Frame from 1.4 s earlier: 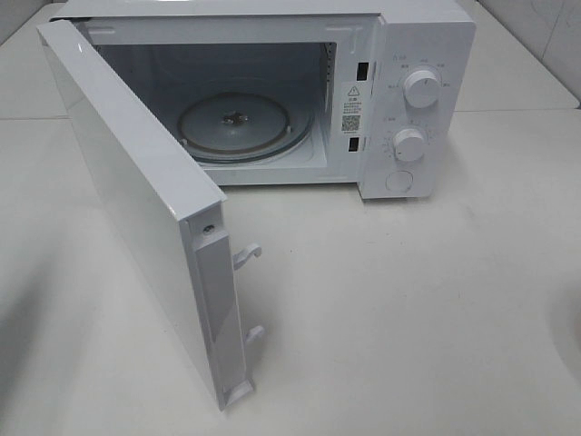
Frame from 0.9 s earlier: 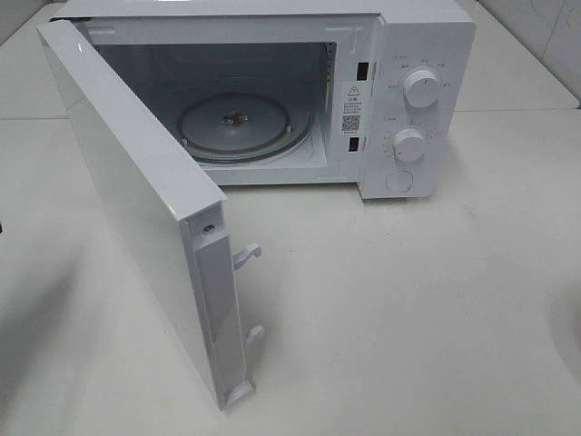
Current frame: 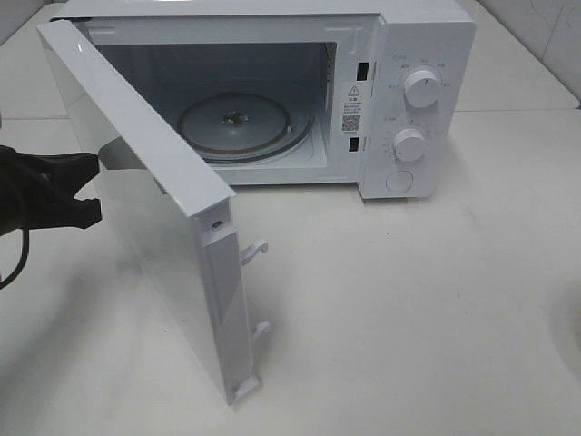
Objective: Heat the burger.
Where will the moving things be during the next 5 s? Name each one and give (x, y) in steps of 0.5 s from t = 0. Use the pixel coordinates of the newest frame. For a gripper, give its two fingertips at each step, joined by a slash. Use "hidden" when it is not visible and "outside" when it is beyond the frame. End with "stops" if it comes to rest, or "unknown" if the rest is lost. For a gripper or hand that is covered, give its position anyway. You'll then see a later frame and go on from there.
white microwave door: (150, 200) (193, 170) (213, 139) (223, 120) (223, 117) stops
left gripper: (99, 212)/(97, 164) (154, 213)/(147, 169) (209, 186)/(195, 148) (258, 169)/(239, 135) (299, 168)/(279, 136) (316, 177)/(300, 147) (306, 190)/(298, 167) (296, 203)/(296, 187) (226, 250)/(225, 223) (103, 288)/(103, 249) outside

